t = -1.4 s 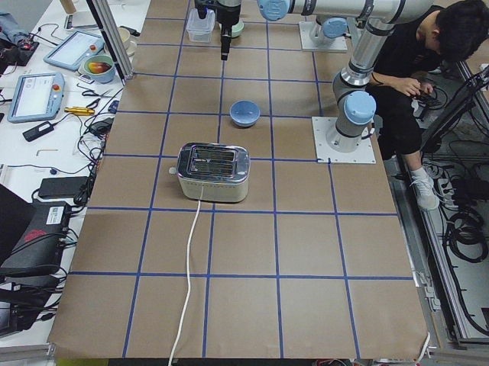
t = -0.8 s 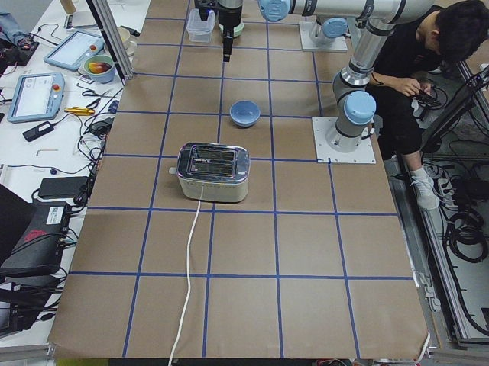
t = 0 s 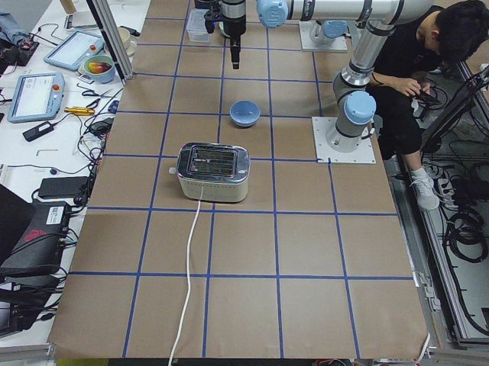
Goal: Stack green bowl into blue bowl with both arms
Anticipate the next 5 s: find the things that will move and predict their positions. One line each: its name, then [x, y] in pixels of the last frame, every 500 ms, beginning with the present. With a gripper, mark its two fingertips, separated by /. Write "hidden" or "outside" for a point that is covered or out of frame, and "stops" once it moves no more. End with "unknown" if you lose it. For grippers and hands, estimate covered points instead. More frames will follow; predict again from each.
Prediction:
blue bowl: [244, 114] [244, 114] [244, 114] [244, 114] [237, 97] [229, 79] [225, 67] [223, 68] stops
green bowl: [231, 27] hidden hidden [231, 27] hidden hidden hidden hidden hidden hidden [225, 39]
right gripper: [236, 69]/[236, 65] [235, 90]/[235, 86] [241, 102]/[241, 98] [244, 108]/[244, 105] [237, 92]/[237, 89] [230, 73]/[230, 70] [226, 61]/[226, 58] [219, 60]/[219, 57] [212, 60]/[212, 56] stops
left gripper: outside outside outside [229, 16]/[228, 13] outside outside outside outside outside outside [224, 34]/[224, 31]

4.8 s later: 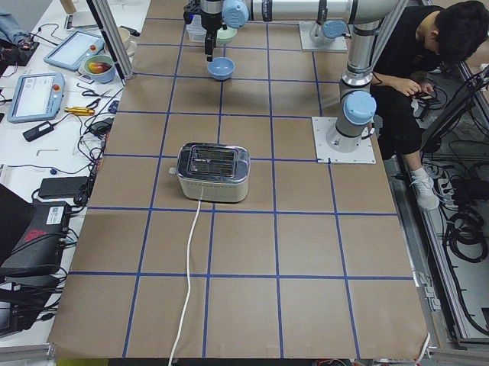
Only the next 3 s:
green bowl: [225, 34] [224, 46] [222, 58] [221, 64] stops
right gripper: [209, 61]/[209, 57] [215, 61]/[215, 57] [221, 60]/[221, 57] stops
left gripper: [225, 30]/[225, 27] [223, 39]/[223, 36] [222, 48]/[222, 45] [221, 53]/[221, 50] outside outside outside

